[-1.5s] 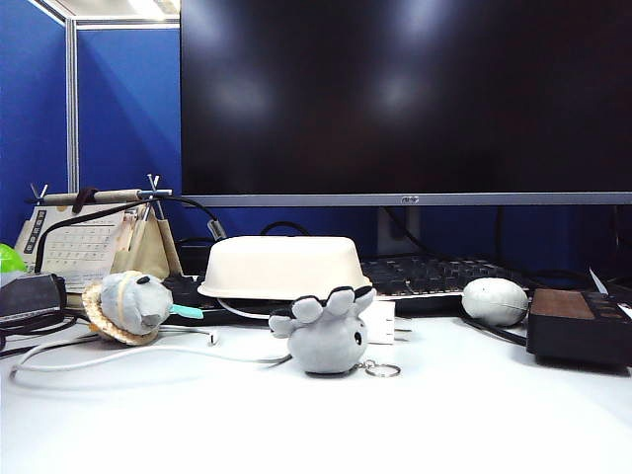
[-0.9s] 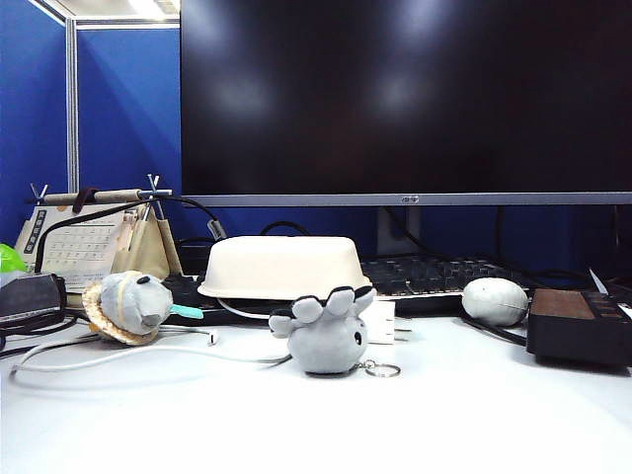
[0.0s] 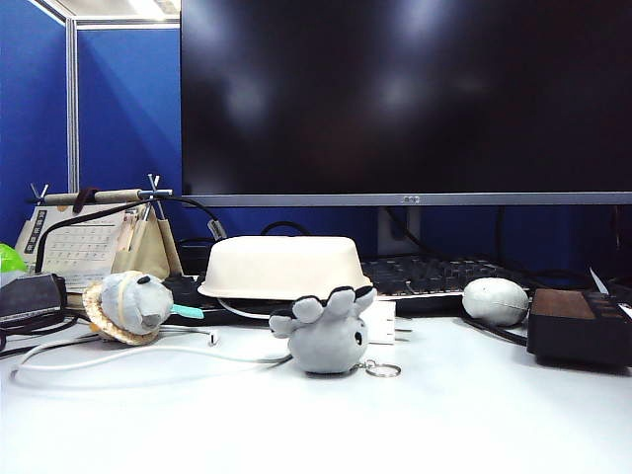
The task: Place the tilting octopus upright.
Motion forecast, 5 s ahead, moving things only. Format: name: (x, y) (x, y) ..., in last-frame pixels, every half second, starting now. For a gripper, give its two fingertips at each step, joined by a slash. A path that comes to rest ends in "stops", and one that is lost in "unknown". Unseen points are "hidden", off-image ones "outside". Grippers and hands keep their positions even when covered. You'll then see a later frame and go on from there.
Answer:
robot's left gripper: outside (90, 14)/(90, 14) (193, 94)/(193, 94) (225, 157)/(225, 157) (230, 156)/(230, 156) (221, 194)/(221, 194) (287, 213)/(299, 204) (288, 207)/(299, 201) stops
robot's right gripper: outside outside (608, 52)/(609, 54) (551, 109)/(552, 110) (486, 204)/(487, 205) (434, 259)/(435, 260) (422, 243)/(424, 244) (414, 224)/(417, 229) (391, 260)/(399, 272) (362, 254)/(375, 277) (370, 273)/(386, 298)

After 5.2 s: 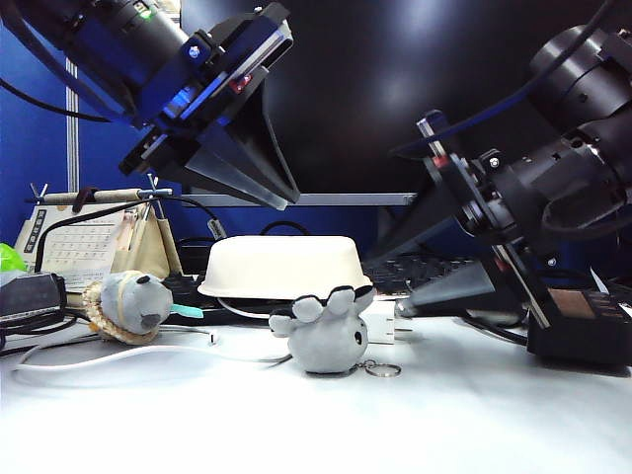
grey and black plush octopus: (325, 332) (325, 332) (325, 332) (325, 332) (324, 332) (320, 331) (318, 333) (314, 334) (313, 333) (313, 325) (320, 313)
robot's left gripper: (287, 204)/(298, 198) (288, 202)/(299, 196) (292, 195)/(303, 189) (293, 193)/(304, 187) (294, 193)/(304, 187) (293, 193)/(304, 187) (293, 193)/(304, 187) (294, 193)/(304, 187) (293, 193)/(304, 187) (291, 198)/(301, 192) (289, 201)/(299, 195)
robot's right gripper: (366, 268)/(395, 311) (366, 267)/(395, 312) (360, 266)/(388, 312) (354, 262)/(378, 306) (347, 277)/(370, 320) (338, 281)/(355, 312) (343, 293)/(348, 302) (347, 305)/(349, 308) (343, 301)/(345, 304) (340, 288)/(341, 291) (349, 296)/(350, 297)

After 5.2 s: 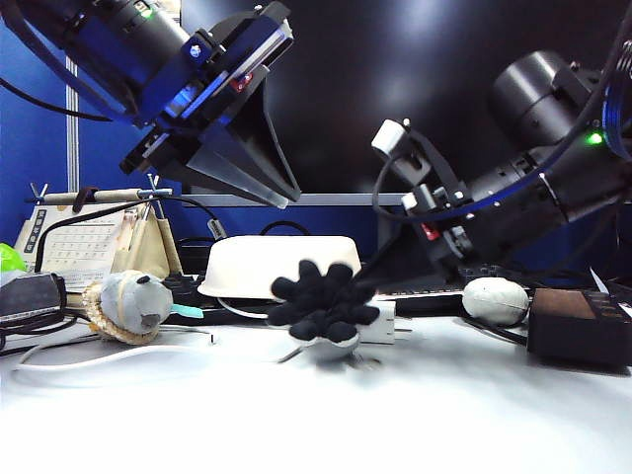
grey and black plush octopus: (324, 309) (340, 247) (381, 229) (440, 259) (462, 286) (467, 300) (466, 309) (471, 314) (466, 321) (468, 323) (474, 322)
robot's left gripper: (288, 203)/(299, 197) (288, 203)/(298, 197) (288, 203)/(298, 197) (288, 203)/(298, 197) (288, 203)/(298, 197) (282, 211)/(293, 205) (316, 196)/(322, 188) (334, 170)/(339, 161) (321, 190)/(325, 184) (327, 181)/(331, 175) (311, 202)/(316, 197)
robot's right gripper: (352, 291)/(353, 292) (363, 260)/(365, 260) (403, 209)/(405, 209) (452, 233)/(454, 232) (450, 243)/(451, 241) (463, 275)/(463, 273) (464, 278)/(465, 276) (472, 295)/(473, 292) (458, 314)/(458, 312) (457, 319)/(458, 316) (463, 321)/(464, 319)

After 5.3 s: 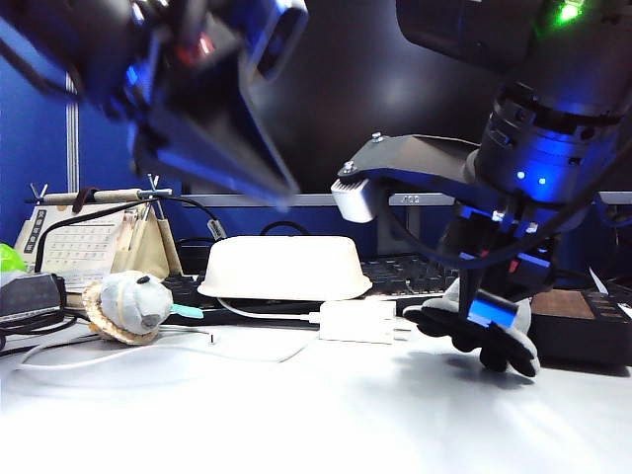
grey and black plush octopus: (477, 322) (474, 325) (476, 333) (481, 342) stops
robot's left gripper: (291, 200)/(295, 194) (265, 145)/(269, 138) (263, 147)/(267, 140) (263, 147)/(267, 140) (270, 139)/(274, 132) outside outside outside outside outside outside
robot's right gripper: (469, 322)/(470, 319) (462, 329)/(463, 327) (463, 343)/(464, 341) (460, 353)/(467, 332) (453, 249)/(464, 233) (539, 30)/(540, 30) outside outside stops

